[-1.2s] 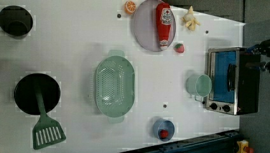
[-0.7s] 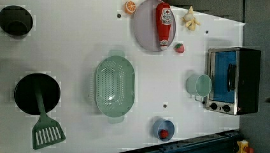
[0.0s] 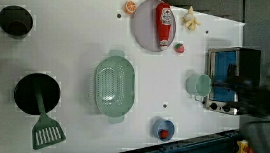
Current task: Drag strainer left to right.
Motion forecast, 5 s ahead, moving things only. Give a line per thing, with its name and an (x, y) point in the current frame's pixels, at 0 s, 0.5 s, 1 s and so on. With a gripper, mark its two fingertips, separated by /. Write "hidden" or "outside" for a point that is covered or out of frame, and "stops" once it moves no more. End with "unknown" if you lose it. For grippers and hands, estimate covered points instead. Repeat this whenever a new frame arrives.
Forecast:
green oval strainer: (113, 86) (113, 86) (113, 86) (113, 86) (114, 86) (119, 85) (131, 85) (147, 82) (163, 81) (174, 83) (180, 84)
black robot gripper: (211, 85)/(224, 103) (147, 86)/(160, 105) (119, 82)/(127, 103) (112, 79)/(116, 100) (118, 77)/(121, 96) (124, 75)/(126, 94) (137, 73)/(138, 92) (153, 72)/(154, 90) (168, 71)/(169, 88) (177, 73)/(178, 90) (184, 72)/(188, 89)

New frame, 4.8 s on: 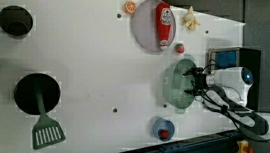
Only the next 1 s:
black robot gripper: (183, 75)/(184, 91) (191, 70)/(198, 86) (218, 71)/(225, 89)

